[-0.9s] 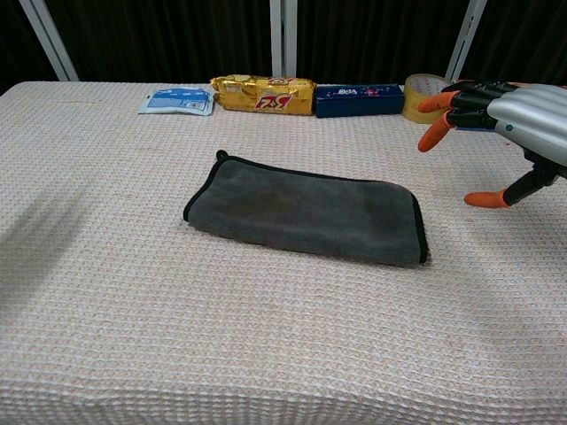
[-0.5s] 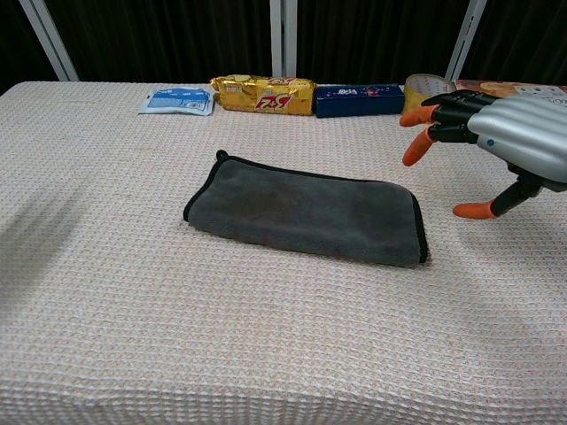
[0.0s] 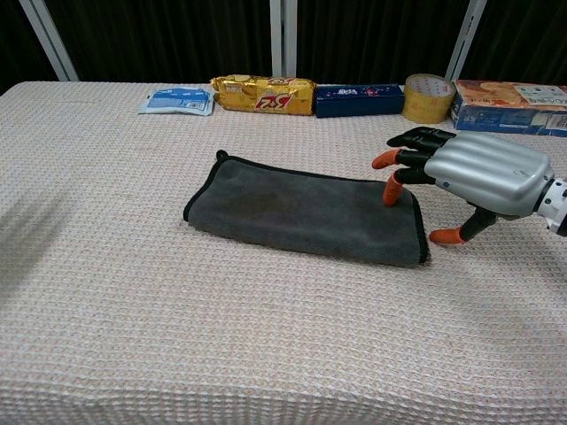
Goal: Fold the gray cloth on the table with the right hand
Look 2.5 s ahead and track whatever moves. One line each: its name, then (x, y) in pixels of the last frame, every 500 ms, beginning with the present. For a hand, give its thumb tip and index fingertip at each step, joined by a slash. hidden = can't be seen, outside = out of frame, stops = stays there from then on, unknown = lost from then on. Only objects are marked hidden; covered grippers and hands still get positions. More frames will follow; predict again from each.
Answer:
gray cloth: (307, 211) (307, 210) (356, 209) (359, 210) (328, 211) (319, 211)
right robot hand: (431, 236)/(388, 204) (415, 225)/(391, 208) (462, 208)/(443, 195) (430, 183)/(409, 173) (338, 182)/(318, 171) (322, 175)/(267, 118)

